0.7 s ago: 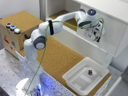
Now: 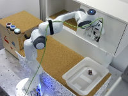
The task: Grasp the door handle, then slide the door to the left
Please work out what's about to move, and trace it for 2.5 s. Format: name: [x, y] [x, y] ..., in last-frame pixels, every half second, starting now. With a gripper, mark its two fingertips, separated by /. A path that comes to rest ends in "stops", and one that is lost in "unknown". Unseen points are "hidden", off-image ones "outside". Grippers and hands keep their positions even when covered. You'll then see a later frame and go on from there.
white sliding cabinet door: [99, 29] [96, 28] [90, 25] [86, 23] [81, 20] [78, 19]
gripper: [96, 33]/[94, 32] [93, 31]/[91, 30] [87, 28]/[85, 27] [81, 25]/[80, 24] [76, 22]/[74, 21] [73, 20]/[71, 20]

